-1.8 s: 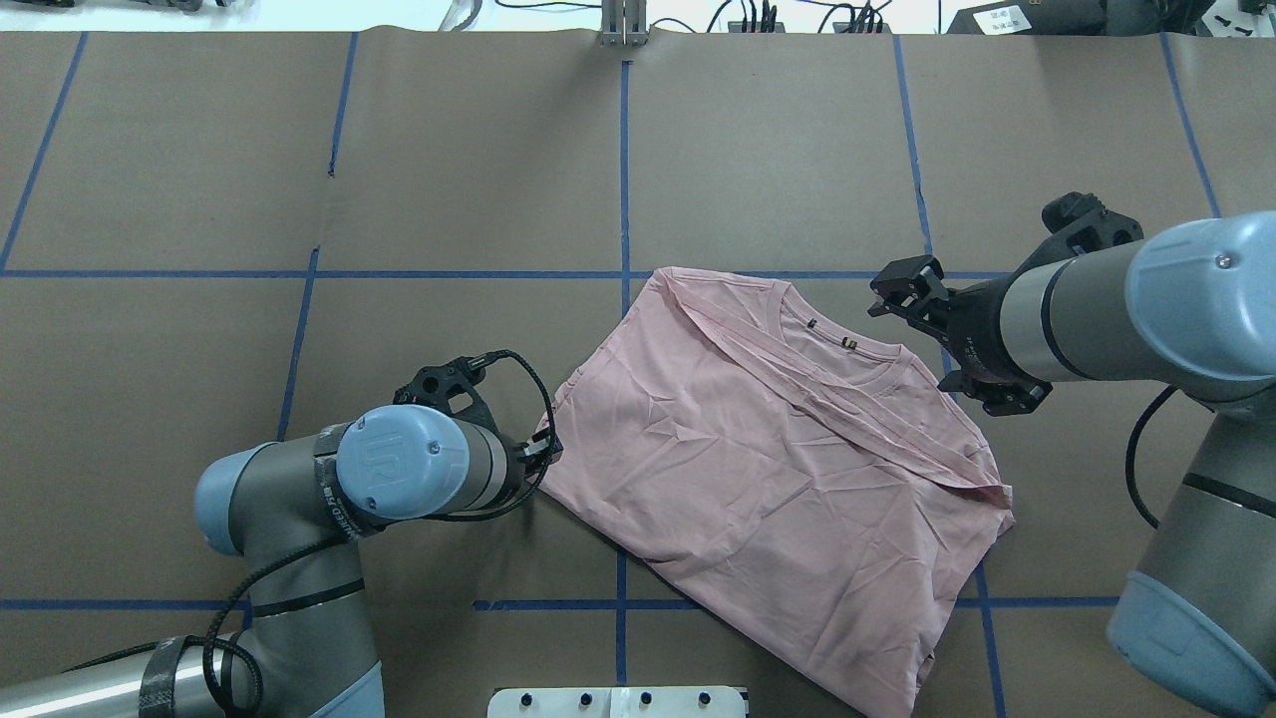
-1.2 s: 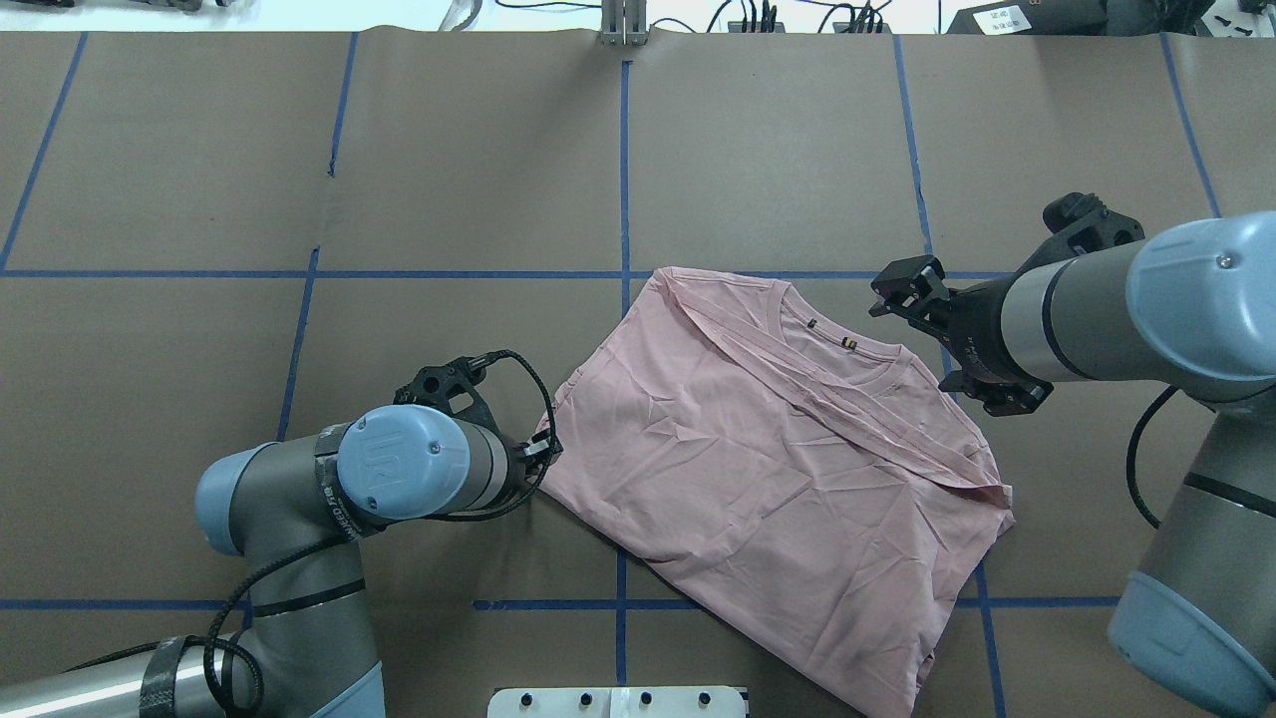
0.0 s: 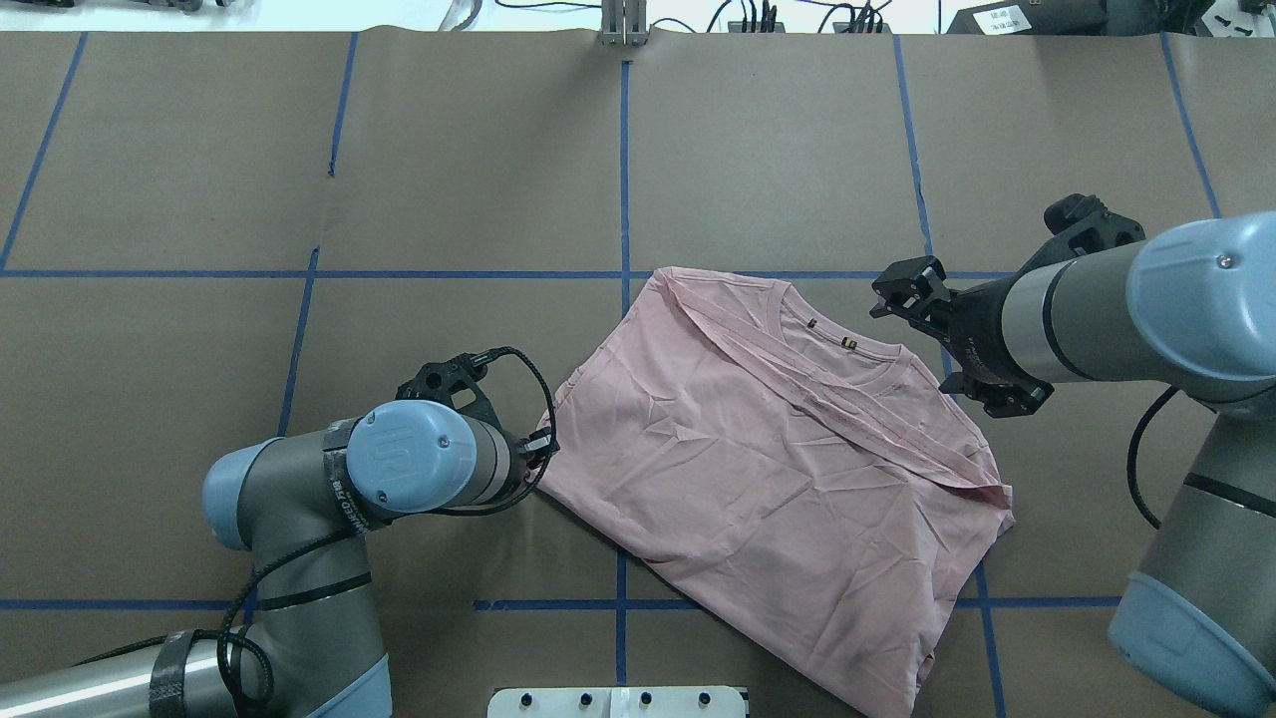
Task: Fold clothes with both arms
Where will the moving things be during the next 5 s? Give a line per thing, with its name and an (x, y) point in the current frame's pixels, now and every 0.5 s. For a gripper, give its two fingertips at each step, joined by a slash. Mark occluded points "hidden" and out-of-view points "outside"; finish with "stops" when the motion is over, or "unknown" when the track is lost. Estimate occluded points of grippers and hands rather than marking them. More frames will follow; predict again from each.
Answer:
pink T-shirt: (790, 469) (724, 432) (657, 395) (602, 361) (592, 343) stops
robot's left gripper: (524, 466)/(525, 466) (472, 372)/(473, 371) (433, 245)/(434, 245) (467, 163)/(468, 163) (487, 141)/(488, 141) (463, 150)/(483, 145) (441, 166)/(467, 161) stops
robot's right gripper: (879, 312)/(941, 380) (878, 311)/(941, 380) (875, 309)/(939, 377) (841, 294)/(904, 362) (786, 306)/(850, 371) (695, 368)/(769, 406) (650, 449)/(727, 446) (642, 482)/(714, 460) (665, 491)/(734, 465) (734, 478)/(804, 452) (741, 475)/(815, 453)

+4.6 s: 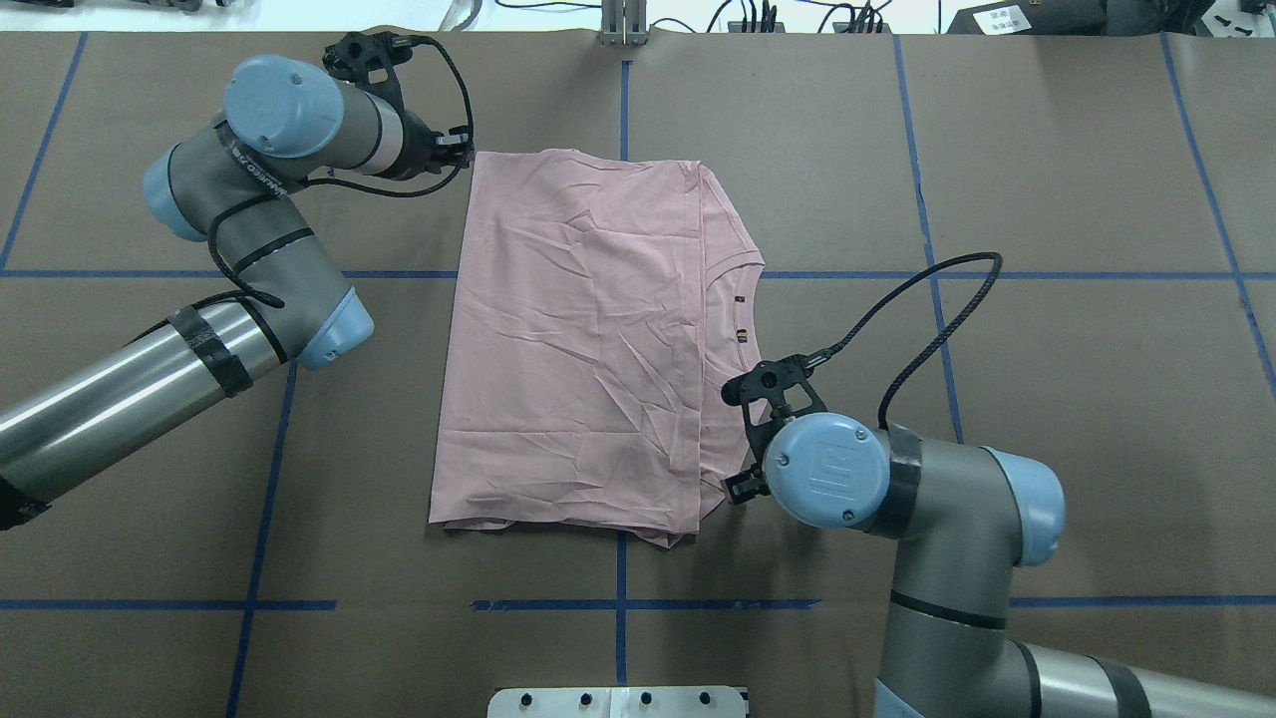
robot's left gripper: (442, 167)/(468, 161) (447, 165)/(473, 159) (424, 173)/(448, 168) (419, 172)/(443, 167) (420, 172)/(444, 166) (420, 172)/(445, 166) (422, 171)/(446, 165) (437, 289)/(463, 276) (455, 448)/(481, 431) (439, 530)/(470, 511) (440, 544)/(470, 527)
robot's right gripper: (748, 480)/(819, 453) (729, 473)/(805, 455) (672, 486)/(742, 514) (676, 485)/(725, 525) (668, 478)/(712, 516) (681, 488)/(700, 504) (699, 496)/(700, 497) (698, 507)/(699, 508) (708, 508)/(708, 509) stops

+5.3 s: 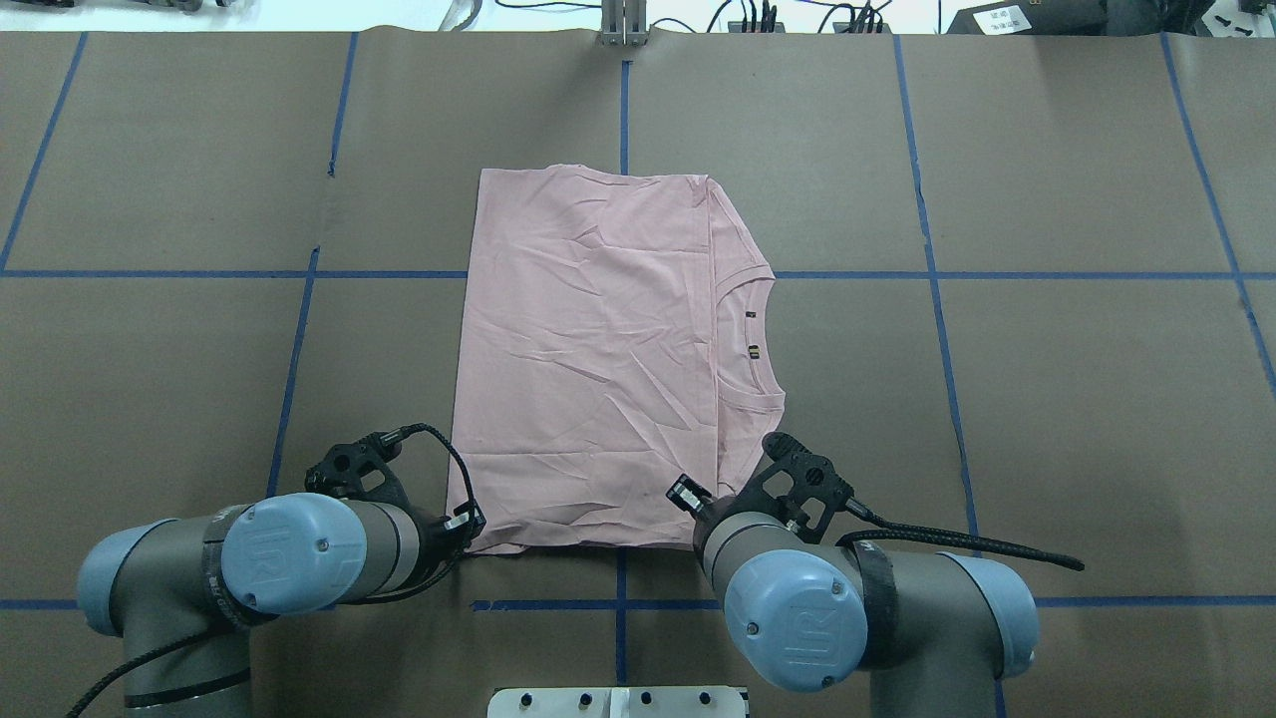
pink T-shirt: (606, 361) (614, 371) (622, 382) (625, 357) (629, 328) (628, 313) stops
robot's left gripper: (446, 550)/(470, 535) (469, 544)/(470, 543) (473, 555)/(474, 554) (475, 391)/(476, 390) (471, 280)/(472, 279) (480, 232)/(481, 232) (479, 215)/(482, 214) (450, 152)/(470, 145) (477, 165)/(491, 160) (544, 294)/(545, 294) (570, 295)/(570, 295)
robot's right gripper: (709, 505)/(710, 506) (710, 505)/(711, 505) (742, 522)/(743, 523) (730, 387)/(731, 387) (717, 285)/(718, 286) (707, 258)/(708, 258) (704, 232)/(706, 235) (696, 140)/(730, 174) (681, 171)/(735, 217) (674, 209)/(732, 254) (702, 219)/(760, 266)

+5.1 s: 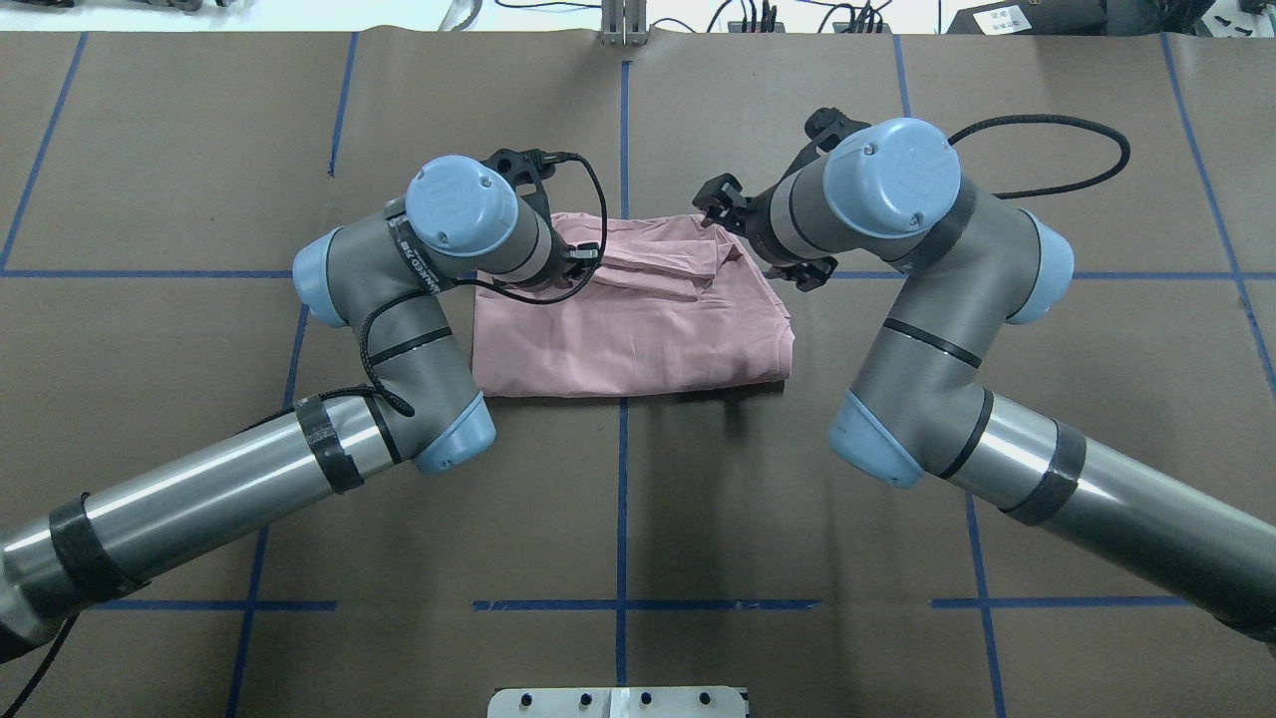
robot's left gripper: (569, 279)/(569, 279) (539, 193)/(540, 193) (515, 124)/(516, 124) (445, 100)/(446, 100) (428, 105)/(429, 105) (431, 103)/(431, 102) (423, 108)/(423, 107) (413, 116)/(413, 116) (494, 206)/(495, 206) (562, 288)/(563, 288) (569, 257)/(570, 257)
robot's right gripper: (709, 222)/(768, 269) (728, 228)/(787, 275) (700, 274)/(761, 318) (642, 334)/(691, 369) (636, 315)/(637, 316) (641, 293)/(641, 293) (655, 246)/(655, 246) (671, 185)/(671, 185) (729, 115)/(729, 115) (838, 92)/(851, 100) (878, 84)/(937, 125)

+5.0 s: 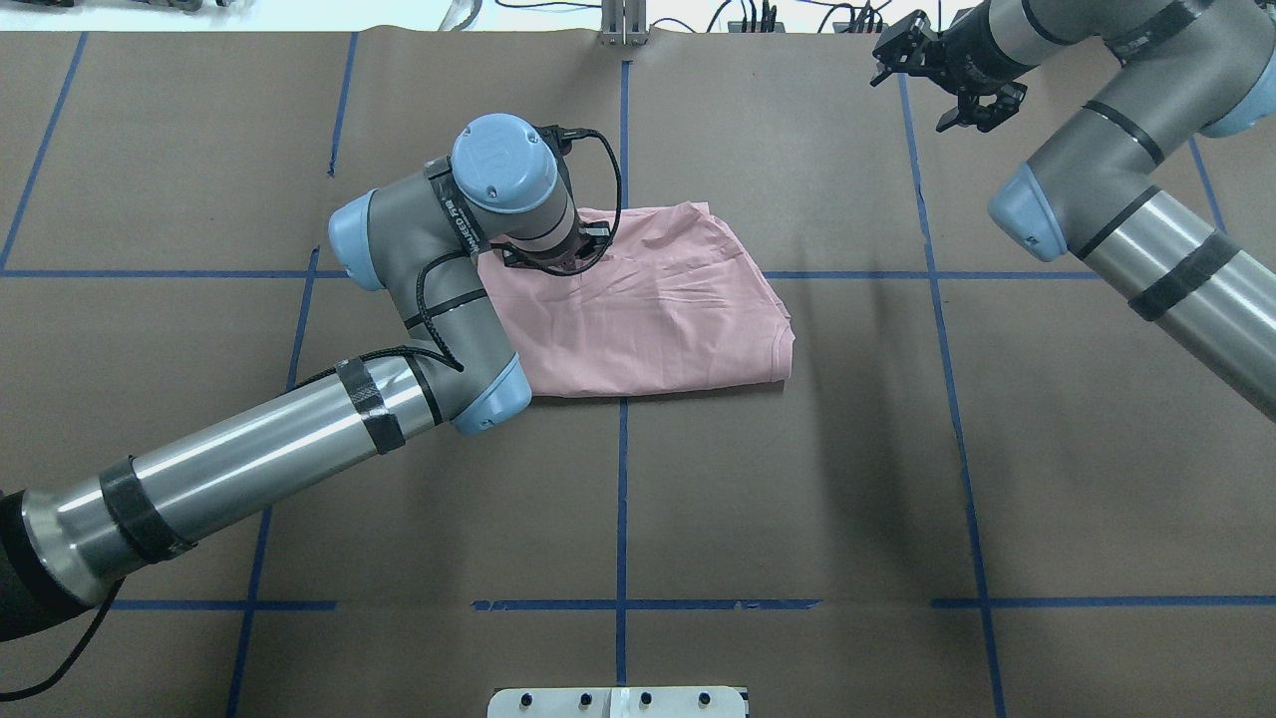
robot's left gripper: (569, 257)/(570, 257) (515, 155)/(515, 155) (388, 106)/(389, 106) (168, 92)/(170, 92) outside outside outside outside outside outside outside
robot's right gripper: (878, 84)/(937, 125) (895, 97)/(955, 138) (958, 84)/(1021, 121) (1135, 84)/(1209, 97) outside outside outside outside outside outside outside

